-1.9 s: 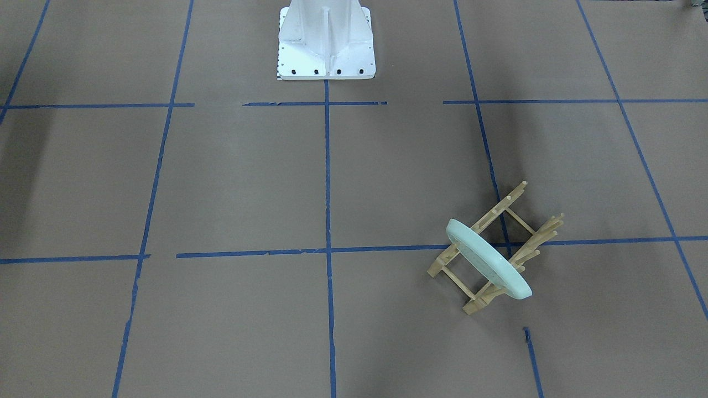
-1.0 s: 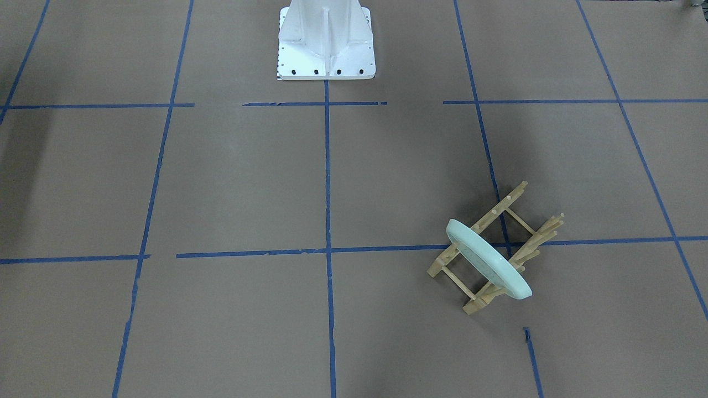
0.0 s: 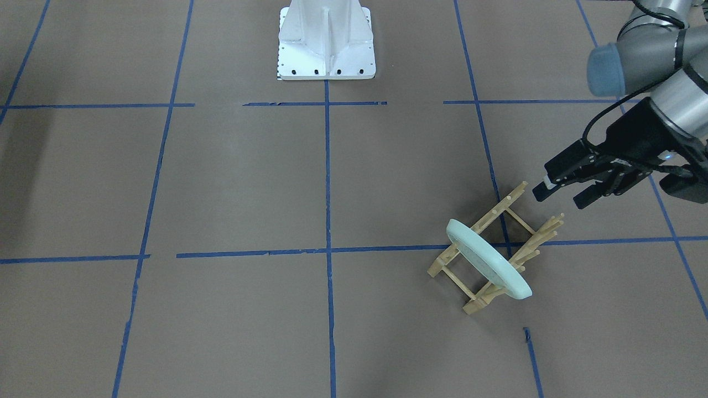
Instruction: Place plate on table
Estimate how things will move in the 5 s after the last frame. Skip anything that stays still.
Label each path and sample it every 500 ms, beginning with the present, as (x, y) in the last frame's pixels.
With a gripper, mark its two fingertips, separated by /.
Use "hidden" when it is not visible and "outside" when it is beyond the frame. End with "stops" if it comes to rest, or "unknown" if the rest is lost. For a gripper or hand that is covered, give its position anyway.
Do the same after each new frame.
pale green plate: (489, 259) (489, 259) (489, 259) (489, 259) (491, 254) (494, 248) (535, 239) (554, 224) (509, 200) (465, 176) (439, 168)
robot's left gripper: (573, 205)/(535, 197) (513, 226)/(490, 226) (499, 243)/(481, 247) (487, 253)/(477, 256) (482, 252)/(481, 253) (491, 237)/(491, 237) (547, 230)/(547, 229) (582, 200)/(582, 200) (527, 157)/(525, 157) (425, 146)/(422, 146) (411, 154)/(408, 153)

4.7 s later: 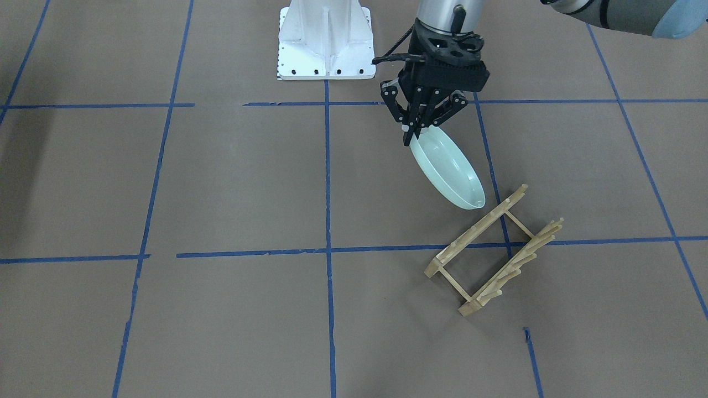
pale green plate: (447, 167) (434, 168) (421, 169) (409, 170) (408, 176) (408, 182) stops
robot's left gripper: (411, 145)/(408, 145) (406, 159)/(403, 158) (385, 156)/(383, 155) (378, 154)/(376, 154) (383, 162)/(370, 159) (380, 146)/(347, 137) (421, 147)/(376, 133) (566, 168)/(512, 150) outside/(667, 160) outside/(706, 146) outside

